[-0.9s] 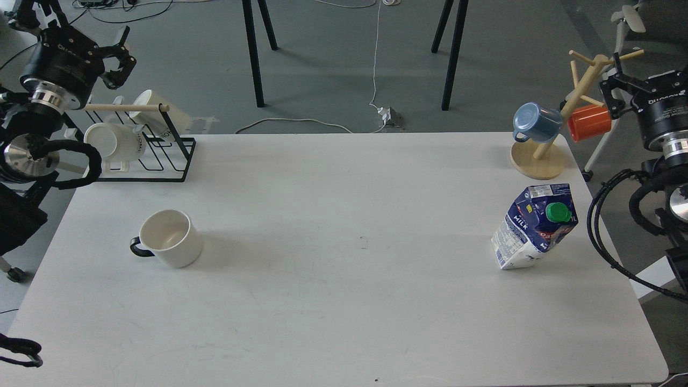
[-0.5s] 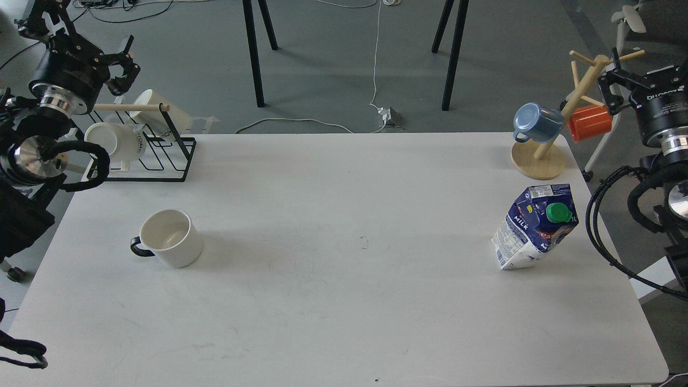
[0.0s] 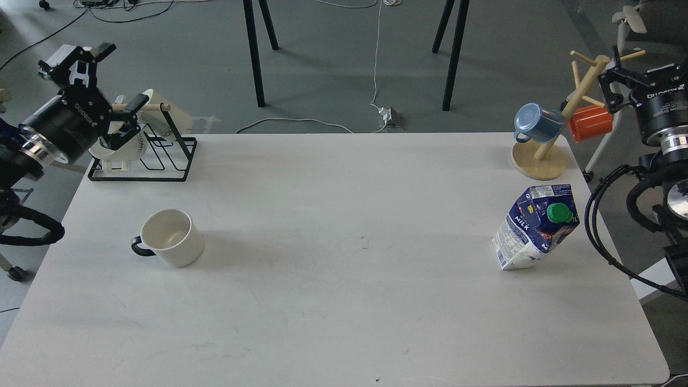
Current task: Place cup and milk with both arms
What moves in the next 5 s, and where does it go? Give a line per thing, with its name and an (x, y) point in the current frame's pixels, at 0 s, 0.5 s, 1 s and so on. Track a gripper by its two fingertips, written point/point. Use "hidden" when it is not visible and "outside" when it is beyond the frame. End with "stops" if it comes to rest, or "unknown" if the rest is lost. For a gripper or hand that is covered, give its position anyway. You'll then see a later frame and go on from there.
white mug with black handle: (169, 238) (169, 238) (190, 227) (226, 210) (273, 197) (340, 227) (369, 252) stops
robot's left gripper: (118, 58)/(145, 103) (156, 165)/(126, 165) (151, 221)/(139, 215) (150, 212)/(150, 212) (259, 171)/(259, 171) (381, 225)/(380, 223) (367, 233)/(360, 225) (373, 185)/(346, 170) outside/(246, 9) (112, 33)/(161, 69) (102, 39)/(151, 75)
robot's right gripper: (686, 24)/(615, 46) outside/(618, 39) outside/(621, 40) outside/(621, 43) outside/(623, 43) outside/(632, 41) outside/(631, 45) outside/(650, 65) outside/(646, 152) (625, 264)/(568, 268) (584, 230)/(531, 236)

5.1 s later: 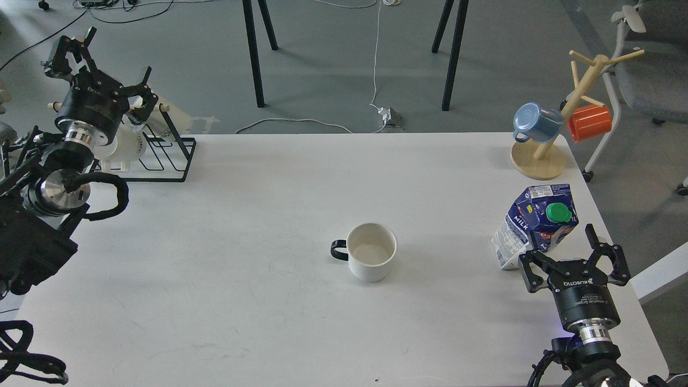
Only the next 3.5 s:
blue and white milk carton with green cap: (534, 226) (530, 223) (492, 219) (448, 215) (424, 221) (417, 220) stops
robot's left gripper: (102, 39)/(151, 75) (101, 40)/(149, 75) (94, 40)/(143, 76) (96, 44)/(144, 80) (96, 47)/(144, 82) (95, 48)/(143, 83) (94, 47)/(142, 82) (89, 49)/(138, 84)
robot's right gripper: (580, 225)/(531, 230) (554, 209)/(531, 212) (534, 217)/(511, 221) (453, 203)/(431, 207) (445, 216)/(418, 222) (457, 217)/(411, 228) (457, 229)/(409, 243) (573, 186)/(511, 207)

